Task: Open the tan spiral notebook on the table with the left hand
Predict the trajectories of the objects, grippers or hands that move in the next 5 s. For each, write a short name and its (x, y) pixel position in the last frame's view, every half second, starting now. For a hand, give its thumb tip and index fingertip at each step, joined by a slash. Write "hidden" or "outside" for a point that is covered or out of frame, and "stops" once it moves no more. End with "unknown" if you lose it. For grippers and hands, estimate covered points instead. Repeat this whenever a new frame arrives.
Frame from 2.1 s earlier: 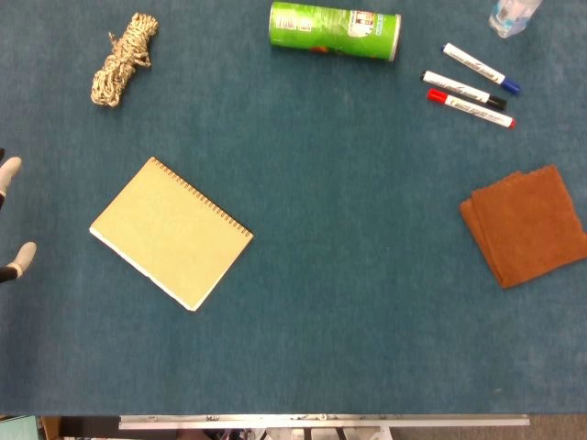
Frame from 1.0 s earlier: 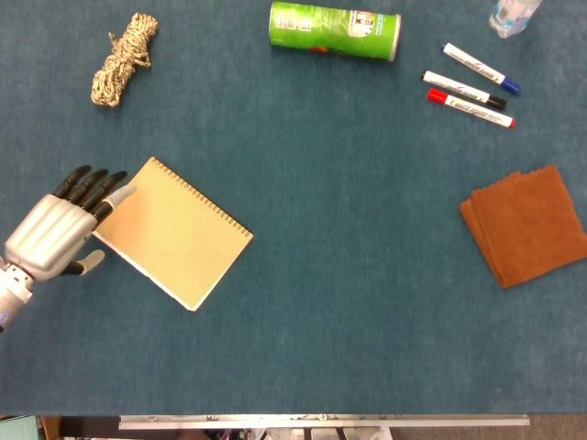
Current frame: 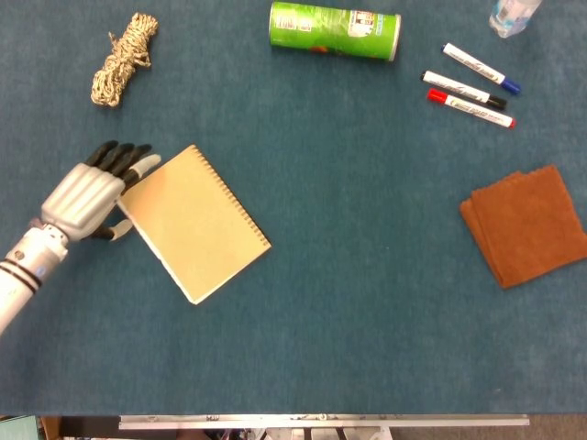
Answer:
tan spiral notebook: (194, 224) (214, 220) (214, 220) (214, 220) (214, 220) (214, 220) (198, 219) (183, 219) stops
five-fingered robot hand: (130, 221)/(159, 158) (148, 203)/(177, 137) (192, 243)/(221, 190) (261, 265)/(269, 218) (288, 263)/(289, 221) (291, 273)/(288, 235) (270, 277)/(267, 238) (228, 273)/(243, 232) (178, 261)/(217, 219) (128, 240)/(166, 201) (131, 248)/(167, 211)

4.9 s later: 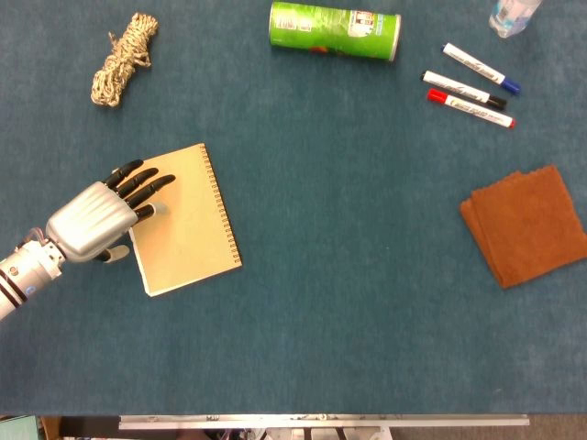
tan spiral notebook: (177, 219) (186, 215) (191, 214) (209, 208) (228, 201) (232, 204) (208, 206) (170, 205) (178, 211) (206, 221) (211, 231)
five-fingered robot hand: (127, 248)/(164, 212) (144, 245)/(177, 209) (150, 243)/(180, 208) (172, 241)/(194, 209) (200, 232)/(220, 206) (215, 234)/(227, 222) (181, 228)/(192, 217) (153, 225)/(164, 218) (220, 238)/(229, 237) (263, 248)/(273, 247) (291, 266)/(320, 250)

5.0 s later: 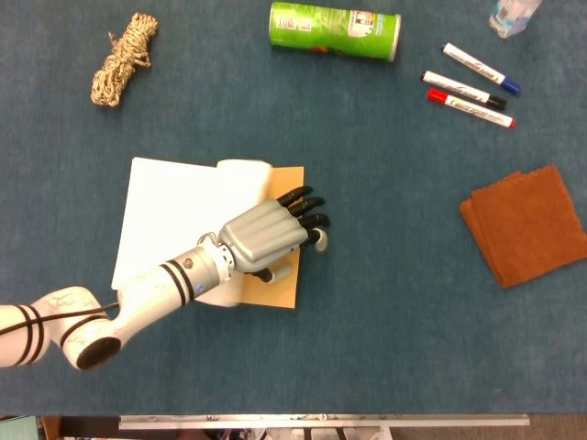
tan spiral notebook: (211, 231) (201, 232) stops
five-fingered robot hand: (291, 266)/(320, 250) (297, 265)/(339, 219) (313, 267)/(350, 211) (328, 280)/(363, 218) (321, 291)/(360, 226) (225, 240)/(260, 170) (194, 261)/(230, 198) (198, 284)/(239, 228) (214, 291)/(260, 237) (156, 259)/(183, 192) (90, 237)/(92, 159)

